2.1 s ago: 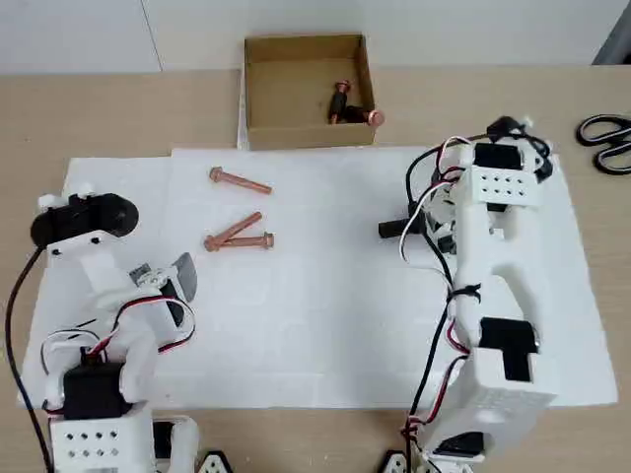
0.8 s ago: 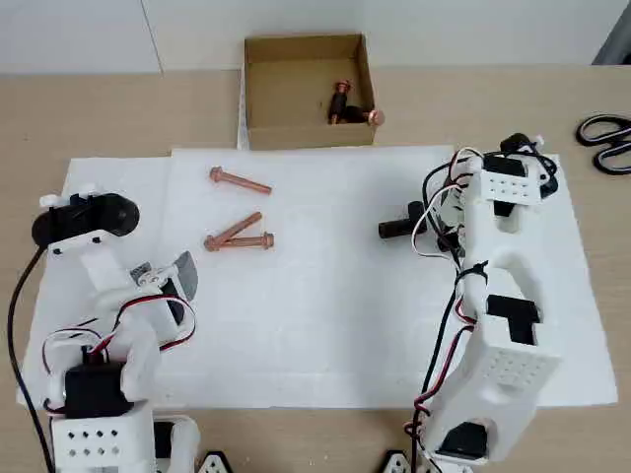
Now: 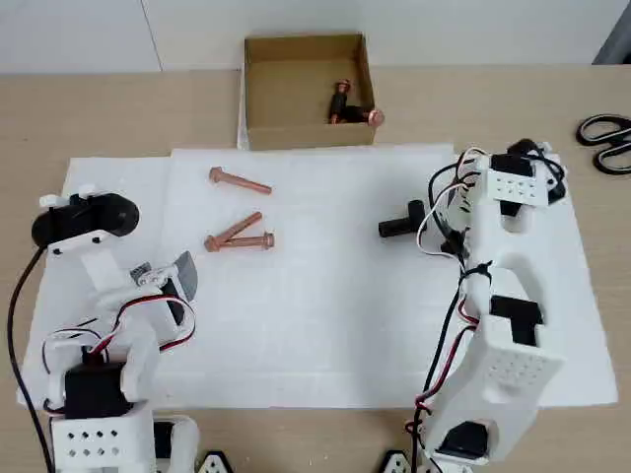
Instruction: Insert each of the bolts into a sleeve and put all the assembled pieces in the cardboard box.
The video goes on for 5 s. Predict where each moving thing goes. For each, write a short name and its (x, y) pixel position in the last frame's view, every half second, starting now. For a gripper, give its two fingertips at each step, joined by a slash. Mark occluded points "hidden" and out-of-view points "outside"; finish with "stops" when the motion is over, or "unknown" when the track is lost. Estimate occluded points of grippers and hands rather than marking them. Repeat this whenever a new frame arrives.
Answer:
black sleeve: (453, 238) (472, 224) (429, 232) (390, 264) hidden hidden (379, 261) (378, 258) stops
right gripper: (443, 234)/(463, 238) (461, 215)/(484, 221) (417, 223)/(441, 223) (378, 256)/(400, 252) (372, 259)/(394, 255) (370, 257)/(392, 253) (368, 255)/(389, 250) stops

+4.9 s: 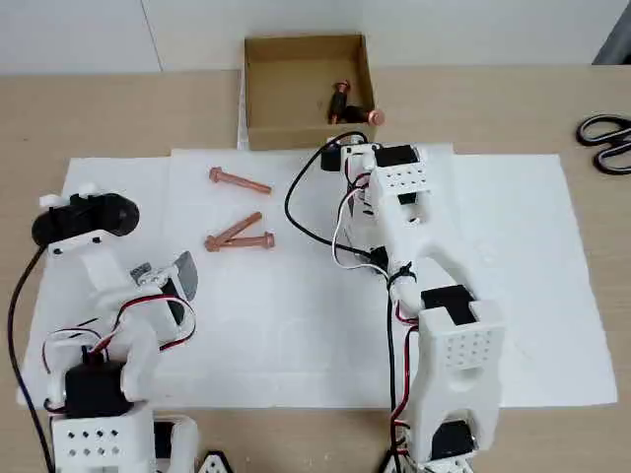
black sleeve: (380, 256) (380, 248) (385, 243) (400, 242) (405, 242) (406, 242) (408, 241) (421, 204) hidden hidden hidden
copper bolt: (240, 180) (240, 180) (240, 180) (240, 180) (241, 180) (240, 184) (238, 171) (230, 114) (232, 59) (211, 156) (247, 156)
left gripper: (147, 263)/(187, 252) (142, 254)/(183, 242) (174, 202)/(212, 194) (205, 187)/(235, 166) (211, 190)/(237, 168) (219, 186)/(235, 172) (226, 163)/(236, 157) (219, 97)/(232, 91) (209, 30)/(234, 22) (191, 126)/(219, 121) (233, 133)/(255, 128)
right gripper: (368, 253)/(388, 248) (368, 244)/(389, 239) (374, 239)/(395, 236) (388, 238)/(410, 235) (393, 238)/(414, 235) (394, 238)/(416, 235) (396, 236)/(418, 233) (405, 197)/(430, 194) (441, 227)/(471, 221) (430, 261)/(456, 254) (387, 261)/(411, 254)

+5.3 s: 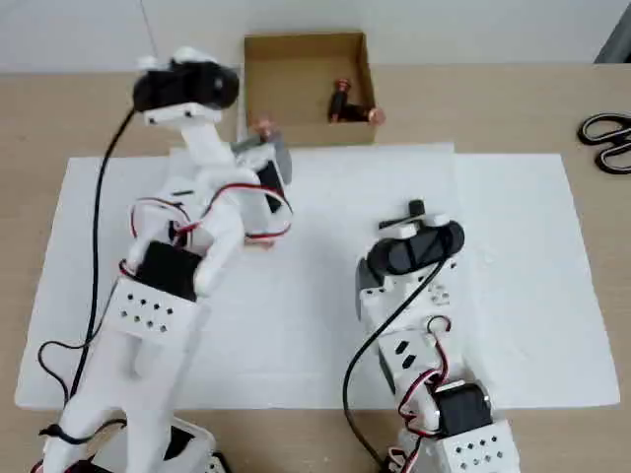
copper bolt: (269, 156) (291, 166) (313, 177) (326, 187) (325, 197) (325, 207) (325, 212) (327, 214) (329, 221) (333, 237) (330, 246)
left gripper: (257, 137)/(276, 132) (281, 151)/(300, 147) (304, 165)/(323, 162) (318, 178)/(337, 176) (317, 188)/(336, 187) (316, 199)/(335, 198) (317, 204)/(335, 204) (318, 207)/(337, 206) (321, 215)/(340, 216) (326, 234)/(344, 236) (321, 243)/(338, 247)
right gripper: (362, 261)/(384, 254) (347, 267)/(368, 258) (332, 272)/(353, 263) (323, 276)/(344, 265) stops

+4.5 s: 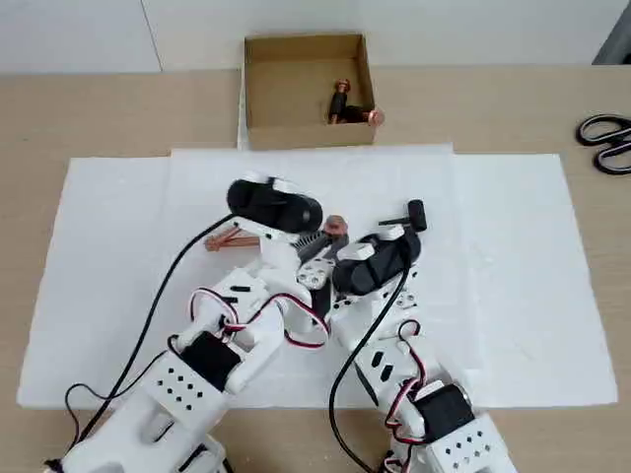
copper bolt: (333, 237) (330, 246) (329, 249) (328, 250) (324, 255) (324, 258) (326, 261) (330, 269) (346, 262) hidden hidden
left gripper: (326, 234)/(344, 236) (321, 243)/(338, 247) (320, 246)/(337, 250) (319, 247)/(336, 251) (315, 252)/(332, 256) (315, 255)/(332, 260) (315, 260)/(336, 270) (302, 259)/(331, 286) (203, 235)/(244, 232) (163, 237)/(199, 231) (166, 241)/(200, 236)
right gripper: (327, 278)/(348, 267) (323, 279)/(344, 268) (323, 279)/(344, 268) (322, 279)/(343, 268) (318, 281)/(339, 270) (318, 281)/(339, 270) (318, 281)/(339, 270) (321, 279)/(342, 268) (333, 266)/(355, 259) (365, 231)/(386, 223) (354, 110)/(374, 103)

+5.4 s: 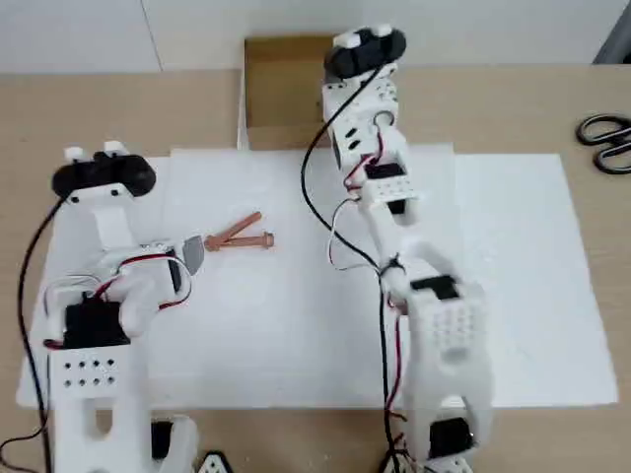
copper bolt: hidden hidden (314, 103) (281, 111) (271, 114) stops
left gripper: (166, 241)/(200, 236) (168, 246)/(202, 242) (168, 246)/(202, 242) (168, 243)/(202, 238) (166, 248)/(200, 243) (143, 247)/(181, 241) (114, 235)/(157, 226) (114, 235)/(158, 225) (119, 244)/(161, 237) (125, 256)/(166, 252) (126, 260)/(167, 256)
right gripper: (326, 76)/(345, 70) (310, 99)/(330, 92) (310, 85)/(341, 76) (337, 28)/(371, 21) (377, 58)/(416, 53) (405, 152)/(449, 151) (427, 194)/(470, 196) (425, 224)/(467, 226) (415, 231)/(456, 232) (403, 233)/(443, 232) (399, 230)/(439, 227)

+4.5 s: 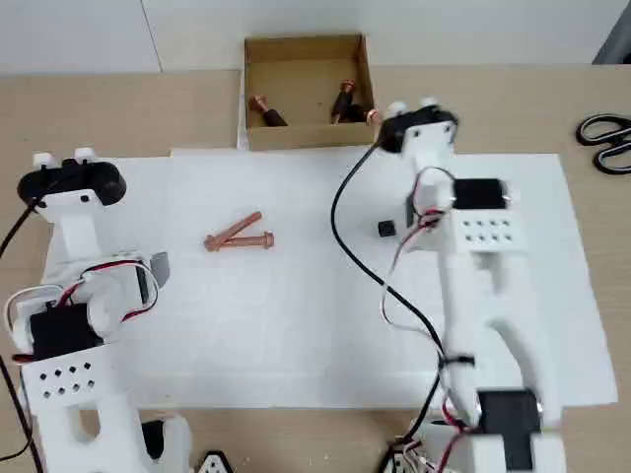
black sleeve: hidden hidden hidden (417, 216) (416, 217) (426, 213) (430, 206) stops
black sleeve: (395, 228) (395, 228) (395, 228) (395, 228) (395, 230) (396, 231) (396, 231) (396, 231) (396, 231) (392, 232) (380, 243)
copper bolt: (233, 232) (233, 232) (233, 232) (233, 232) (233, 232) (233, 232) (233, 232) (232, 231) (230, 228) (224, 225) (209, 225)
copper bolt: (246, 240) (246, 240) (246, 240) (246, 240) (246, 240) (246, 240) (246, 240) (246, 240) (246, 240) (243, 236) (232, 233)
left gripper: (125, 256)/(166, 252) (126, 260)/(167, 256) (127, 264)/(169, 260) (129, 268)/(170, 265) (132, 273)/(173, 271) (133, 275)/(174, 273) (137, 265)/(178, 265) (164, 241)/(206, 244) (198, 227)/(236, 236) (211, 217)/(243, 229) (204, 210)/(220, 216)
right gripper: (403, 233)/(443, 232) (399, 230)/(439, 227) (396, 226)/(436, 223) (394, 223)/(433, 219) (397, 219)/(430, 216) (412, 210)/(437, 209) (419, 200)/(441, 200) stops

